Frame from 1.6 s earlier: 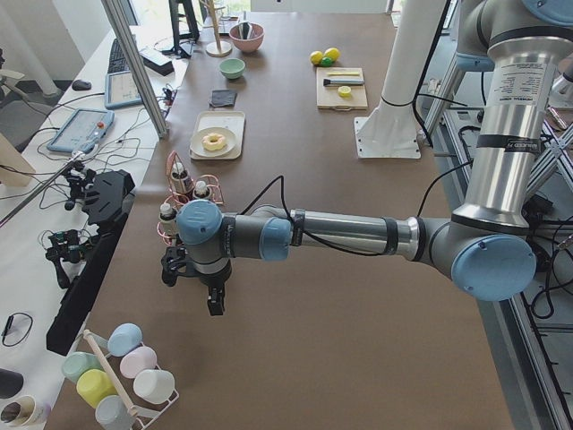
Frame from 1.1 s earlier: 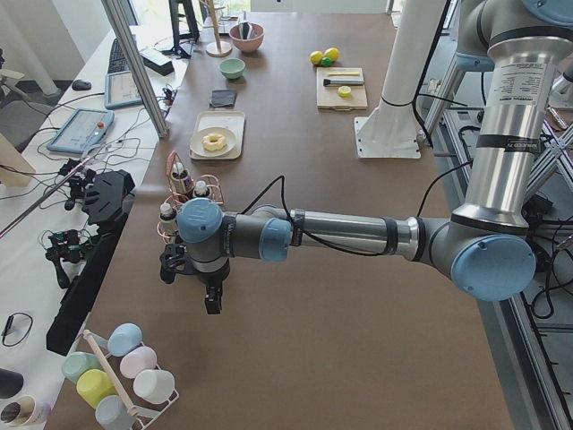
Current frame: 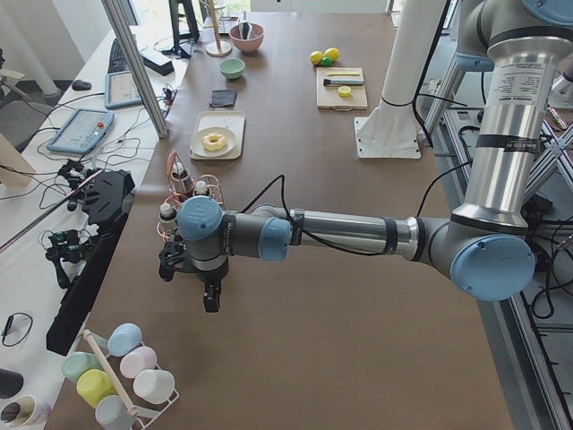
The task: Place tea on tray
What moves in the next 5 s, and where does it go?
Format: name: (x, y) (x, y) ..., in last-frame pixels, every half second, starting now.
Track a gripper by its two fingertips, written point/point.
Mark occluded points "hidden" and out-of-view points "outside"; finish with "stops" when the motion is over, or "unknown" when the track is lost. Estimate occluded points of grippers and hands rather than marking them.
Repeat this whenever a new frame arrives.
robot's left gripper: (216, 307)/(219, 275) (218, 309)/(221, 276) (218, 309)/(222, 277) (218, 309)/(221, 277) (218, 309)/(221, 276) (216, 300)/(220, 268) (219, 248)/(225, 220) (212, 207)/(225, 183) (208, 183)/(221, 163) (203, 185)/(216, 165) (206, 185)/(214, 166)

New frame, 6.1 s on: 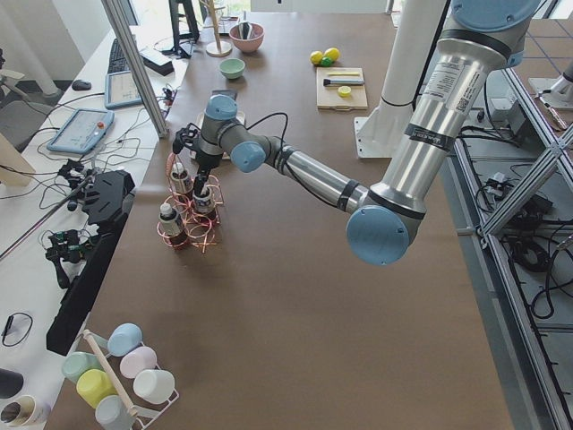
tea bottle with white cap: (205, 204) (205, 204) (205, 204) (203, 202) (196, 194) (195, 179) (207, 162) (234, 143) (258, 125) (275, 112) (289, 107)
robot's left gripper: (197, 194)/(205, 176) (197, 194)/(203, 182) (197, 194)/(202, 183) (196, 190)/(199, 184) (186, 180)/(189, 172) (183, 159)/(187, 152) (196, 136)/(199, 129) (231, 124)/(232, 118) (254, 103)/(254, 98) (275, 90)/(274, 85) (290, 89)/(290, 85)

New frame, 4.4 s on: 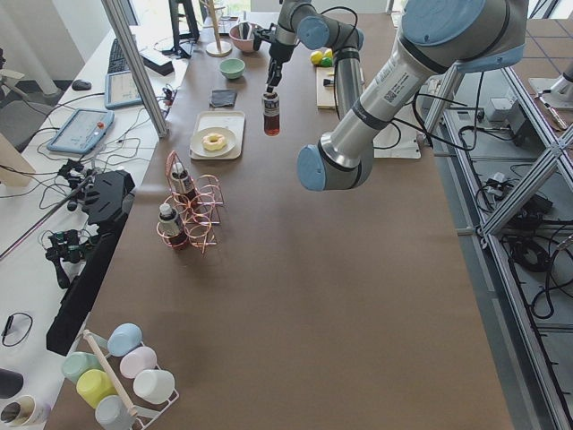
tea bottle with white cap: (271, 113) (287, 107) (290, 109) (292, 112) (295, 115) (293, 116) stops
robot's left gripper: (271, 92)/(270, 87) (287, 89)/(287, 84) (294, 91)/(294, 87) (293, 94)/(293, 89) (292, 97)/(292, 92) (291, 98)/(291, 94) (290, 101)/(290, 96) (288, 103)/(288, 92) (285, 101)/(285, 88) (261, 108)/(263, 94) (250, 139)/(253, 123)

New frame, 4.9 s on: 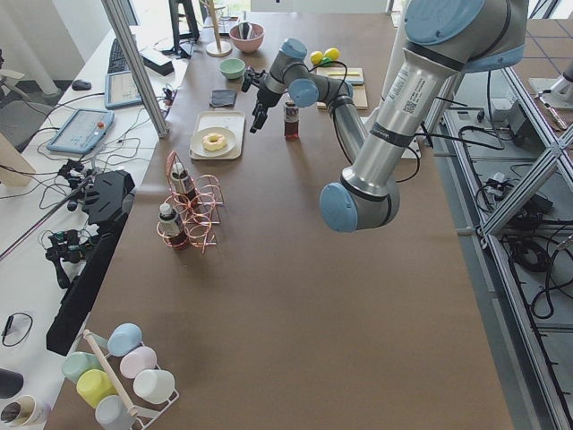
robot's left gripper: (251, 133)/(253, 117) (232, 174)/(240, 157) (208, 221)/(221, 199) (200, 262)/(216, 237) (209, 286)/(222, 256) (226, 299)/(234, 266) stops
robot's right gripper: (277, 7)/(279, 0) (274, 5)/outside (269, 5)/outside (256, 9)/(255, 2) (254, 29)/(254, 22) (258, 48)/(260, 40) (273, 70)/(275, 61) (286, 89)/(287, 78) (289, 97)/(289, 85) (291, 101)/(291, 90) (290, 102)/(290, 91)

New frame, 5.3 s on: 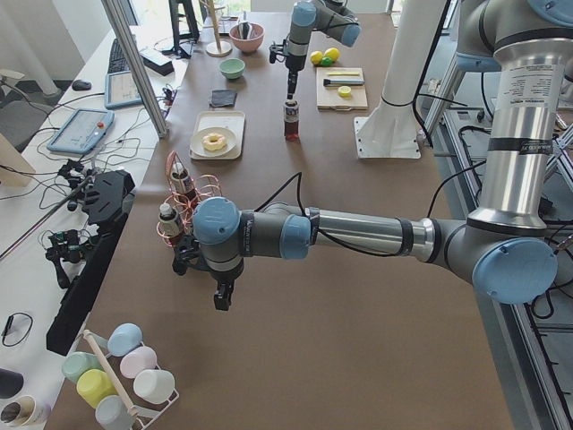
tea bottle with white cap: (291, 119) (291, 119) (291, 119) (290, 118) (283, 114) (260, 103) (237, 91) (226, 90) (223, 96) (219, 102) (218, 104)
robot's left gripper: (227, 303)/(235, 270) (226, 303)/(233, 270) (226, 304)/(233, 271) (225, 305)/(233, 272) (223, 303)/(231, 270) (223, 302)/(231, 269) (221, 300)/(229, 267) (218, 298)/(227, 265) (217, 299)/(225, 266) stops
robot's right gripper: (289, 101)/(289, 94) (288, 103)/(288, 95) (289, 103)/(289, 96) (289, 104)/(289, 97) (284, 100)/(285, 96) (263, 83)/(263, 79) (233, 71)/(234, 66) (215, 75)/(216, 70) (212, 82)/(214, 78) (213, 89)/(214, 84) (213, 89)/(214, 85)

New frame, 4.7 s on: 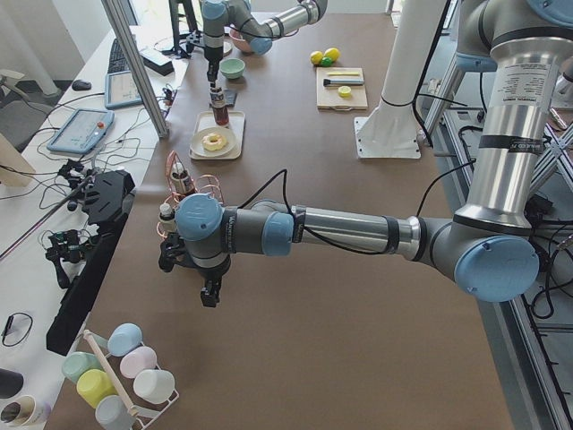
robot's left gripper: (215, 300)/(223, 267) (211, 300)/(219, 267) (209, 300)/(218, 267) (209, 299)/(218, 267) (211, 303)/(219, 270) (218, 311)/(225, 277) stops
robot's right gripper: (212, 89)/(214, 85) (213, 90)/(215, 84) (210, 87)/(214, 76) (217, 72)/(222, 61) (252, 46)/(253, 33) (276, 22)/(274, 9) (279, 9)/outside stops

